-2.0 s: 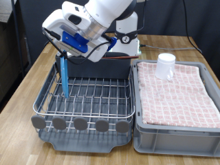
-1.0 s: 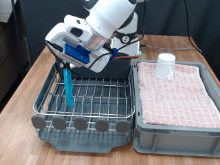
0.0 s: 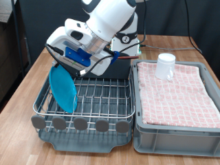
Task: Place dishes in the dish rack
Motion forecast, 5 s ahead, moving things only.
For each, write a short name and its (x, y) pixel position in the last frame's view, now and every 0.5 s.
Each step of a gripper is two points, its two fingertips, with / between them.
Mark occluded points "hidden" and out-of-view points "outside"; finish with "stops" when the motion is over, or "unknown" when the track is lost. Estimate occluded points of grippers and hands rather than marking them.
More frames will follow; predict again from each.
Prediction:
gripper: (57, 68)/(74, 75) (56, 65)/(79, 74) (57, 49)/(82, 54) (67, 32)/(92, 37) (96, 28)/(118, 31) (112, 28)/(134, 29) (146, 30)/(168, 29) (168, 28)/(187, 27) (168, 28)/(187, 27) (166, 34)/(186, 32) (165, 47)/(185, 45)

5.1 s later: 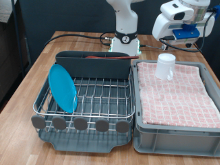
white mug: (165, 67) (165, 67) (165, 67) (165, 67) (165, 67) (165, 67) (165, 67) (165, 67) (166, 66) (166, 66) (163, 60)
gripper: (165, 49)/(185, 47) (166, 58)/(186, 55) (166, 63)/(186, 61) (164, 67)/(183, 64) (161, 68)/(180, 66) (161, 70)/(180, 67) (161, 73)/(181, 70) (161, 75)/(181, 72) (165, 76)/(178, 74) (171, 75)/(173, 75) (168, 68)/(170, 68)

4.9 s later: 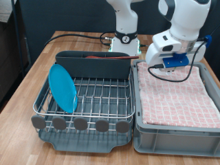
white mug: (164, 63) (159, 49) (152, 46) (152, 49) (150, 63) (143, 69) (136, 77) (129, 87) (130, 96) (130, 105) (128, 112)
gripper: (168, 71)/(170, 70) (165, 57)/(167, 57) (157, 52)/(159, 52) (157, 57)/(159, 57) (152, 70)/(155, 70) (147, 78)/(150, 78) (136, 83)/(138, 83) (129, 95)/(132, 95) (132, 104)/(135, 104) (132, 113)/(135, 113) (130, 121)/(133, 121)

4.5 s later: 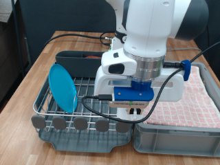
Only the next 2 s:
white mug: (130, 105) (128, 112) (126, 120) (124, 129) (122, 135)
gripper: (132, 113)/(135, 113) (130, 121)/(133, 121) (127, 129)/(130, 129) (125, 133)/(128, 133) (120, 130)/(142, 129)

